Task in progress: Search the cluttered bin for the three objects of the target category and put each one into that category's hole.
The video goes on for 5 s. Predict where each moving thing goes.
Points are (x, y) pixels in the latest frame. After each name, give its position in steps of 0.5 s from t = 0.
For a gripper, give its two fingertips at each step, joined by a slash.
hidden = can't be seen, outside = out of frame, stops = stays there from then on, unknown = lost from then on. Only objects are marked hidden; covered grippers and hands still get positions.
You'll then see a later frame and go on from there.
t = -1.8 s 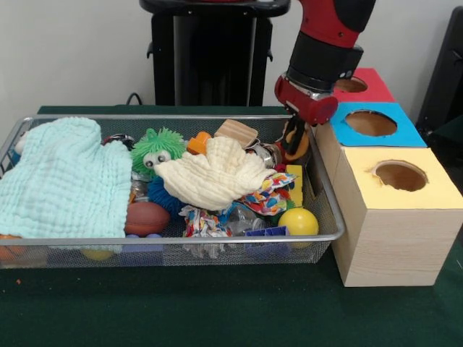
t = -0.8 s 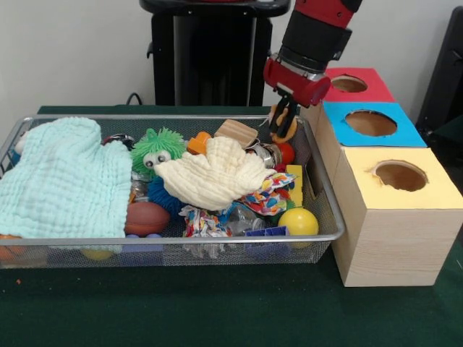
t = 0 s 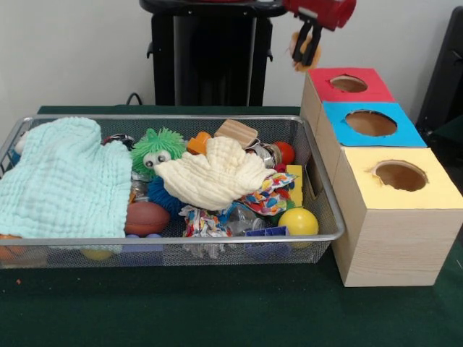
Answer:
tan plush lion: (305, 51) (319, 32) (329, 30) (333, 44) (340, 55) (349, 64) (349, 70) (348, 73) stops
gripper: (298, 60)/(298, 60) (313, 32)/(313, 32) (327, 36)/(327, 36) (328, 54)/(328, 54) (339, 66)/(339, 66) (349, 74)/(349, 74) (344, 85)/(344, 85) (338, 93)/(338, 93) (338, 95)/(338, 95) (346, 97)/(333, 91) (349, 91)/(335, 83)

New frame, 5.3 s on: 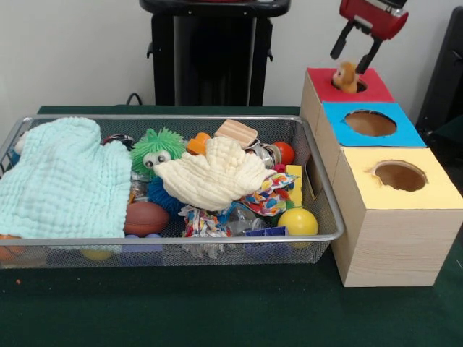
gripper: (350, 70)/(335, 60) (367, 36)/(346, 25) (347, 47)/(325, 38) (262, 93)/(242, 84) (239, 120)/(218, 112) (233, 130)/(211, 124) (239, 134)/(215, 131) (250, 139)/(225, 137) (294, 144)/(268, 143) (306, 144)/(283, 142) (282, 136)/(259, 131)

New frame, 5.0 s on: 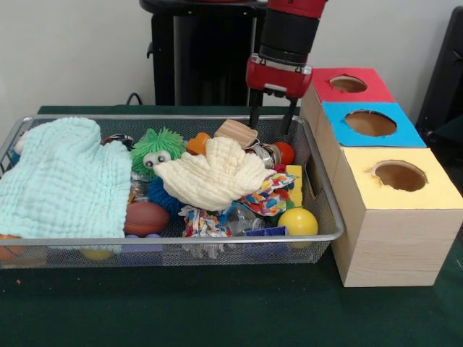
cream cloth: (214, 174) (214, 174) (203, 184) (189, 188) (172, 191) (175, 190) (187, 187) stops
green googly-eyed toy: (158, 153) (158, 153) (158, 155) (156, 155) (149, 157) (147, 156) (152, 156) stops
crumpled polka-dot paper: (266, 194) (266, 194) (260, 200) (243, 202) (225, 201) (225, 202) (238, 208) (242, 210) stops
crushed metal can: (262, 160) (262, 160) (262, 160) (262, 160) (262, 160) (262, 160) (262, 160) (264, 159) (268, 159) stops
gripper: (283, 136)/(260, 132) (252, 132)/(230, 126) (234, 161)/(212, 153) (227, 172)/(205, 163) (203, 179)/(181, 170) (201, 177)/(178, 170) (224, 161)/(202, 152) (243, 161)/(222, 153) (249, 168)/(228, 161) (250, 174)/(229, 167) (254, 173)/(233, 166)

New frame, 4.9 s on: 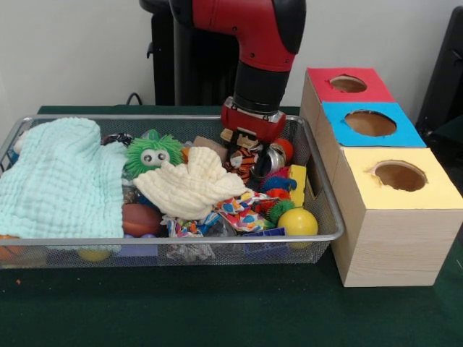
striped plush tiger: (239, 168) (246, 171) (248, 172) (250, 168) (268, 123) (280, 89) (289, 77) (317, 65) (327, 59) (328, 55) (334, 59)
gripper: (254, 173)/(234, 166) (250, 170)/(250, 170) (251, 170)/(251, 170) (254, 163)/(254, 163) (274, 110)/(274, 110) (285, 82)/(285, 82) (297, 72)/(297, 72) (324, 61)/(324, 61) (329, 57)/(329, 57) (331, 54)/(331, 54) (337, 59)/(337, 59)

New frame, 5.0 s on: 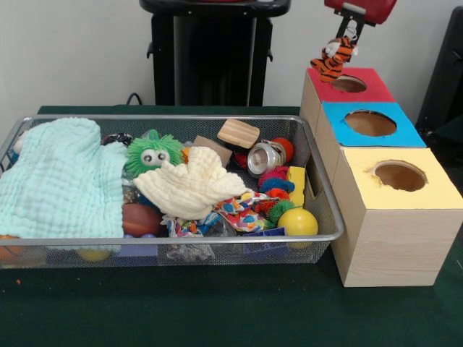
striped plush tiger: (334, 59) (341, 63) (346, 66) (348, 69) (345, 73) (348, 74) (358, 72) (361, 74) (360, 74) (357, 76) (350, 79)
gripper: (335, 58)/(335, 58) (342, 62)/(342, 62) (349, 63)/(349, 63) (350, 66)/(350, 66) (346, 72)/(346, 72) (349, 72)/(349, 72) (366, 70)/(361, 67) (375, 71)/(353, 62) (375, 71)/(353, 62) (377, 64)/(354, 54) (381, 33)/(358, 25)

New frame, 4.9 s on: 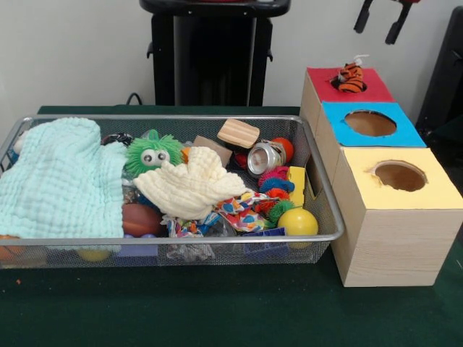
gripper: (380, 45)/(358, 36) (378, 23)/(355, 15) (363, 28)/(341, 19) (344, 57)/(321, 49) (334, 81)/(313, 73) (342, 83)/(321, 75) (353, 74)/(331, 67) (356, 74)/(334, 68) (363, 76)/(340, 70) (359, 72)/(338, 66) (366, 70)/(345, 64)

